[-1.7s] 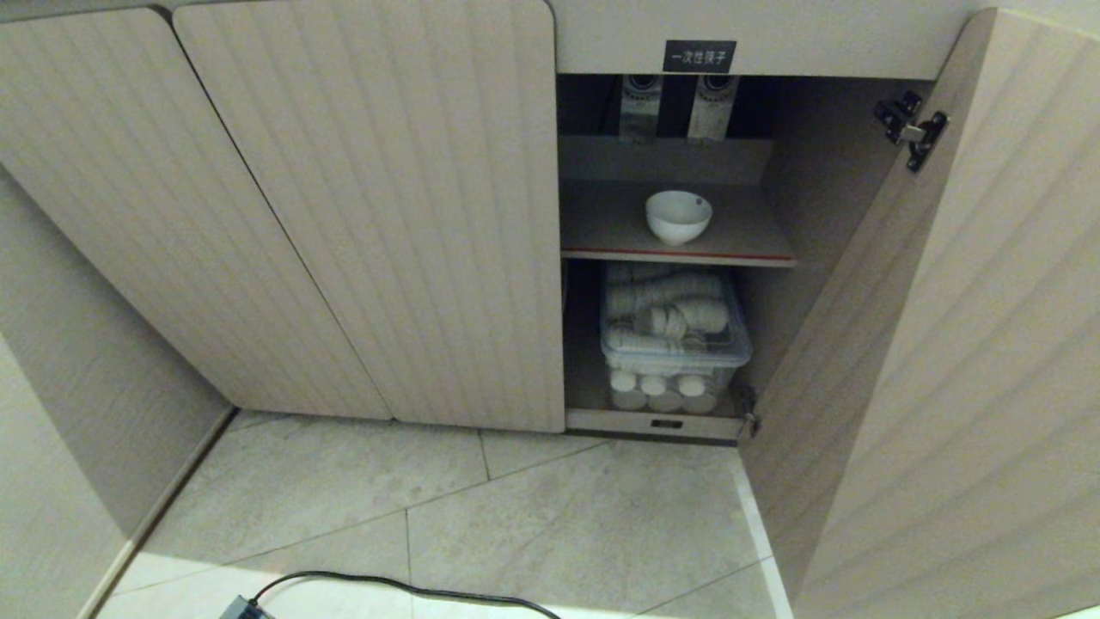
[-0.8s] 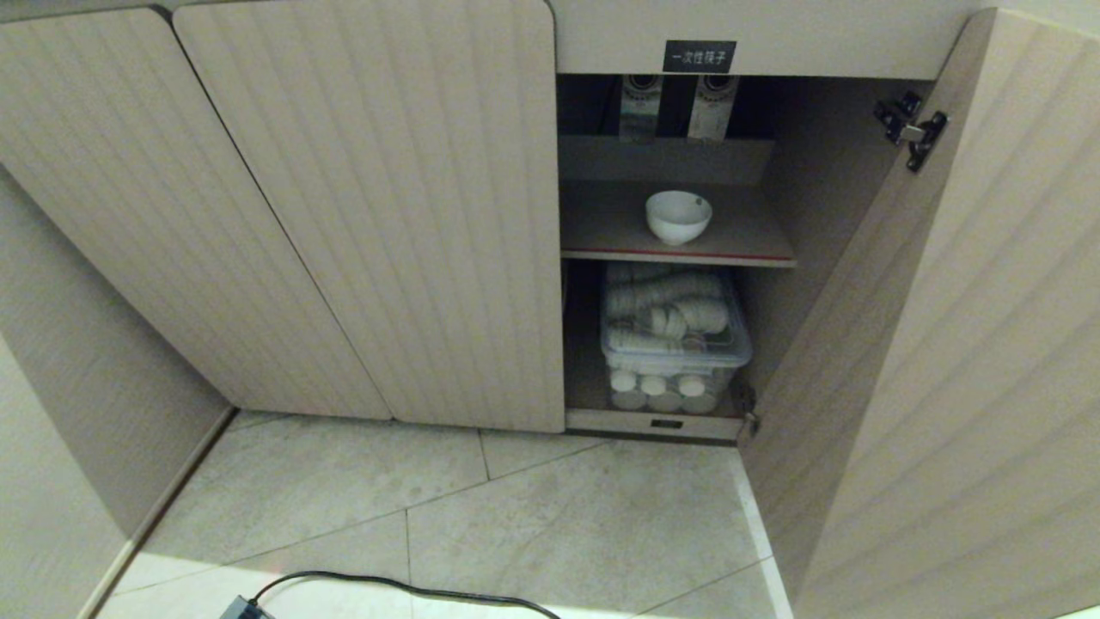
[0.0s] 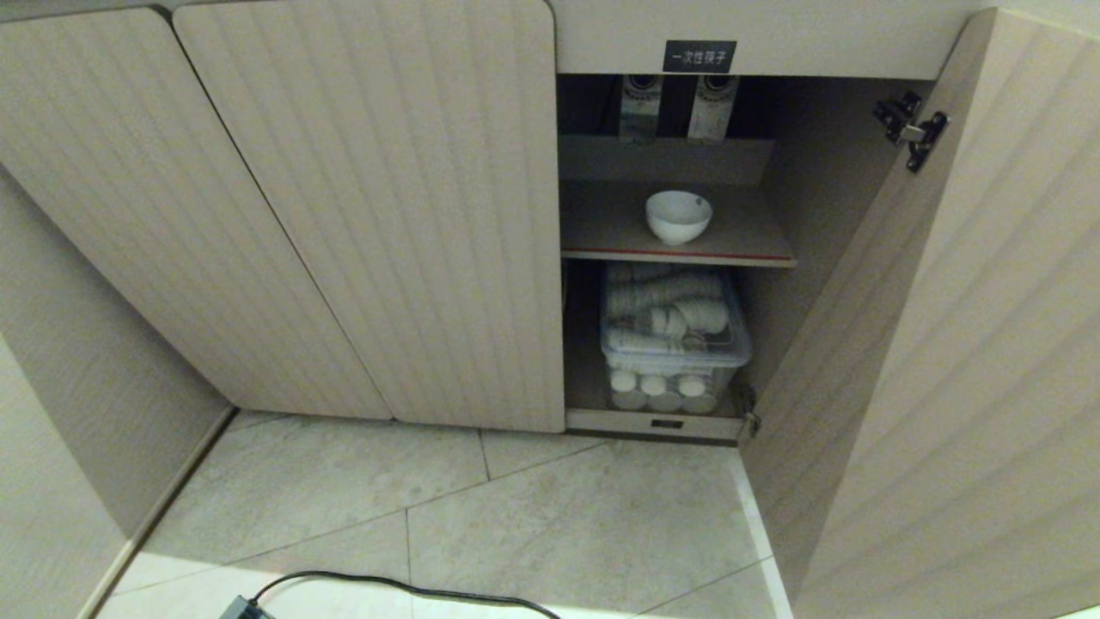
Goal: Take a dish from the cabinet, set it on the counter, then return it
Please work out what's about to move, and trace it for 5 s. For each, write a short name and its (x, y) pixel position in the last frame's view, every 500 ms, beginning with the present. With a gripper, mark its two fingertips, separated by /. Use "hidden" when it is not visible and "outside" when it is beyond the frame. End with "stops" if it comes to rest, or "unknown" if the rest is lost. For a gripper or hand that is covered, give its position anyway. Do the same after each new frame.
white bowl: (679, 217) (706, 217) (734, 218) (760, 218) (760, 218) (770, 235) (790, 264) (799, 277) stops

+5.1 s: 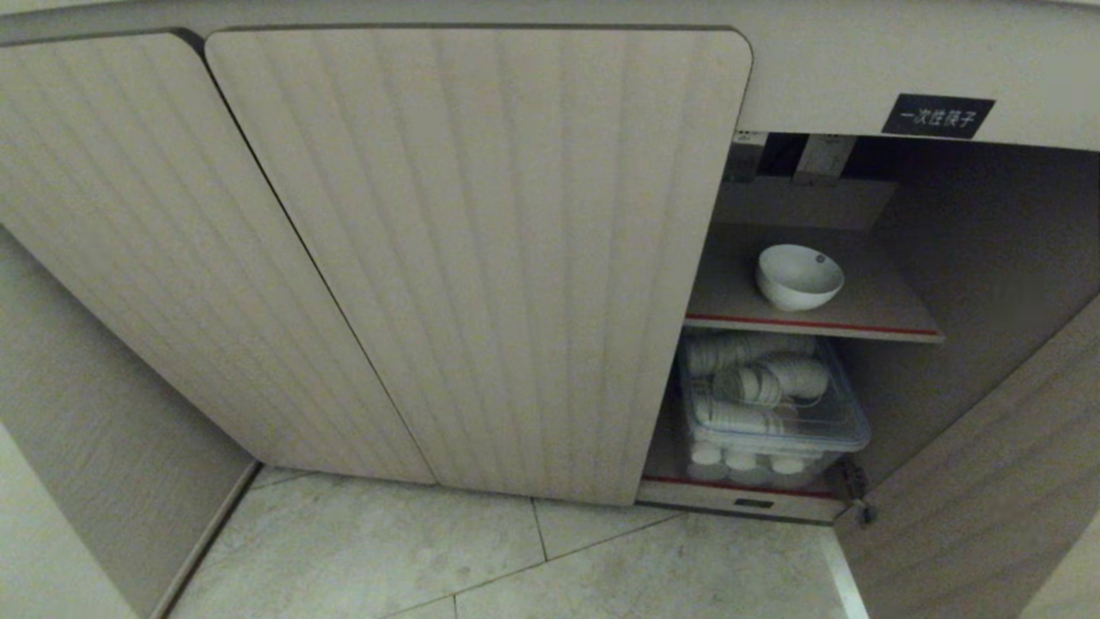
robot's right gripper: outside outside outside (1052, 608)/(1056, 607) (1009, 529)/(1012, 528) (902, 441)/(904, 440) (836, 365)/(838, 365) (831, 324)/(834, 324) (836, 291)/(838, 291) (830, 288)/(832, 288) (827, 287)/(829, 287)

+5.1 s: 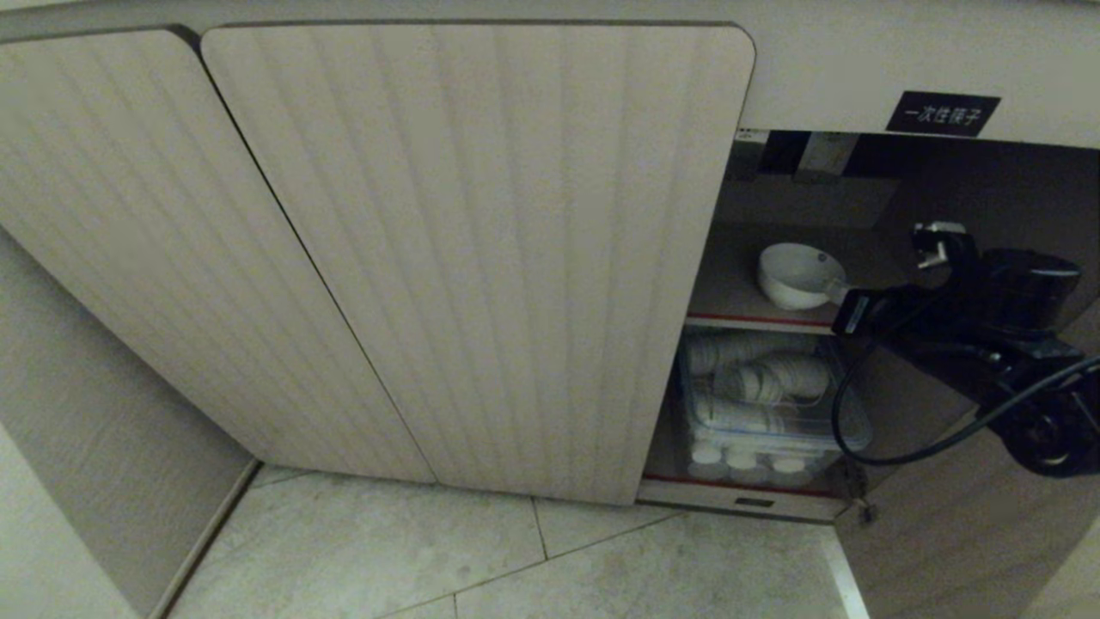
robot's right gripper: (826, 286)/(829, 287) (822, 276)/(825, 276) (826, 266)/(828, 266) (824, 264)/(826, 264) (815, 264)/(830, 266) (801, 263)/(847, 266) (801, 258)/(861, 263) (813, 251)/(879, 258) (817, 251)/(886, 258) (817, 249)/(885, 257) (809, 249)/(875, 257)

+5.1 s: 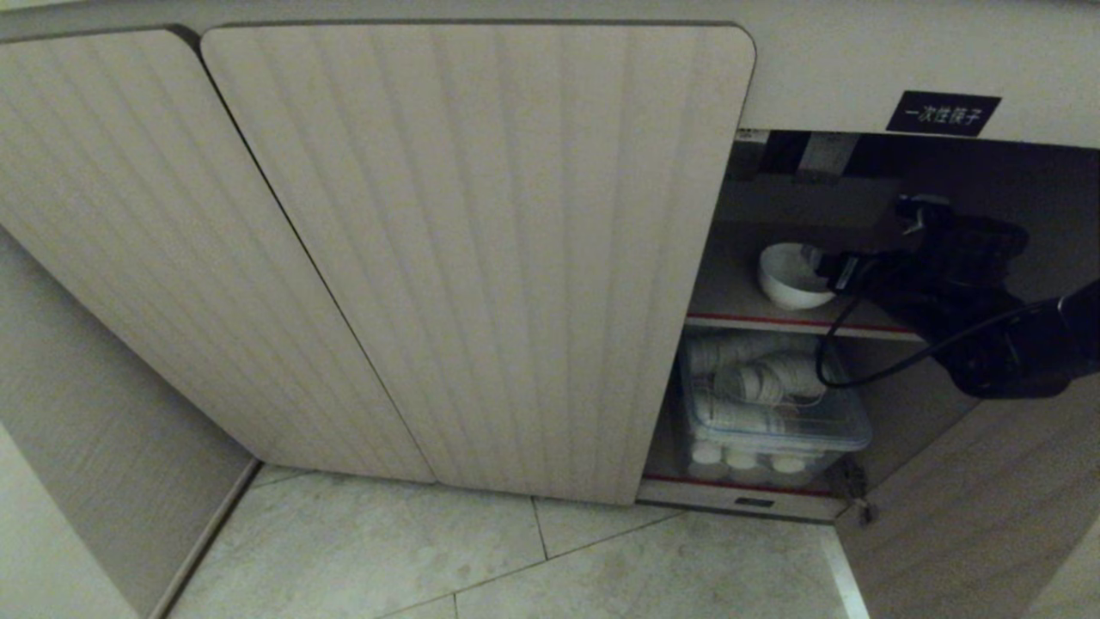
robot's right gripper: (805, 250)/(871, 258) (800, 247)/(865, 255) (793, 251)/(857, 258) (788, 256)/(851, 264) (786, 267)/(849, 275) (780, 268)/(842, 279) (776, 270)/(837, 281) (776, 265)/(837, 276) (782, 261)/(845, 272) stops

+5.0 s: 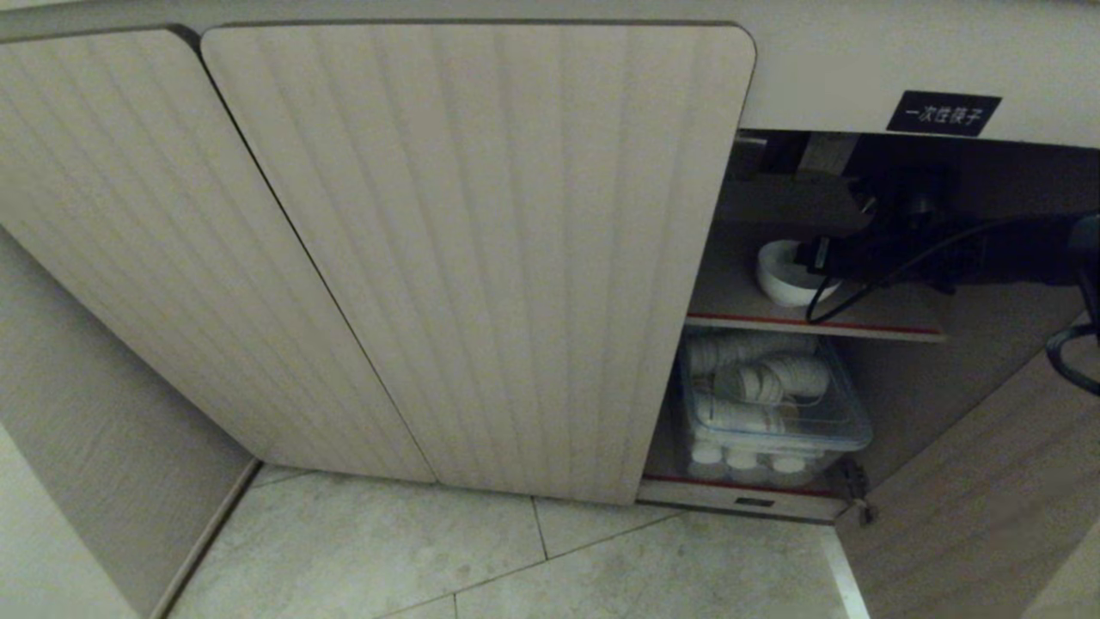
robot's right gripper: (785, 258)/(848, 270) (790, 269)/(853, 279) (789, 269)/(853, 279) (788, 270)/(851, 280) (788, 274)/(842, 282) (809, 277)/(818, 279) (810, 278)/(818, 279) (812, 284)/(820, 286) stops

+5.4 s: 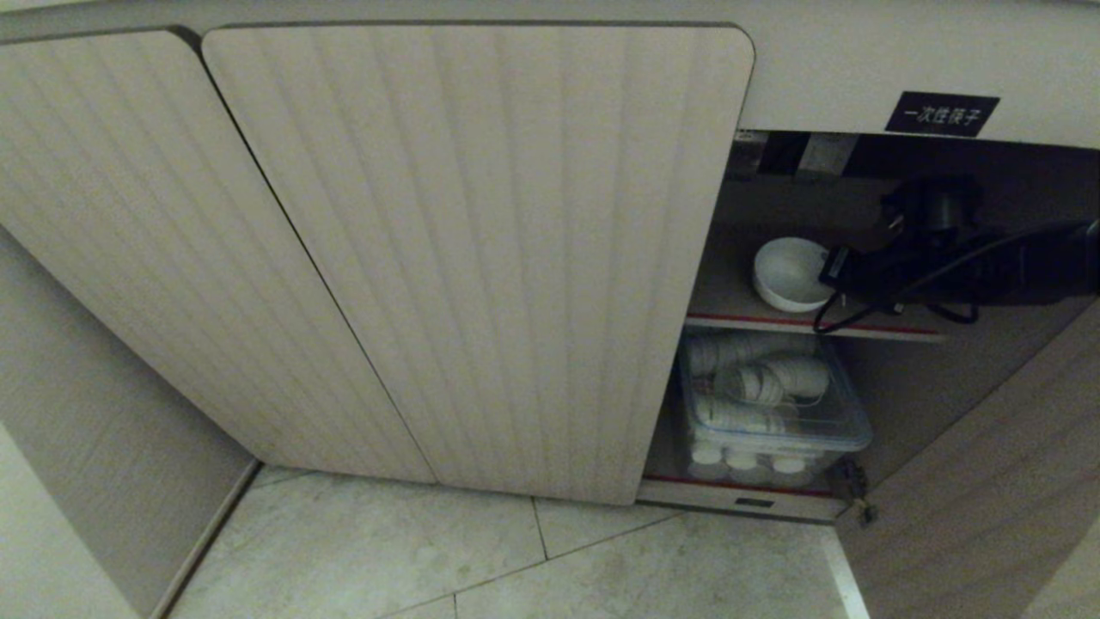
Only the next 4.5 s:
white bowl: (794, 275) (796, 277) (798, 280) (803, 296) (813, 322) (827, 356) (859, 397) (898, 458) (918, 510) (930, 567)
robot's right gripper: (822, 281)/(828, 284) (823, 280)/(828, 283) (826, 288)/(832, 291) (830, 300)/(836, 303) (840, 331)/(846, 334) (851, 364)/(858, 367) (882, 399)/(890, 402) (922, 456)/(930, 458) (935, 498)/(943, 499) (943, 551)/(951, 551)

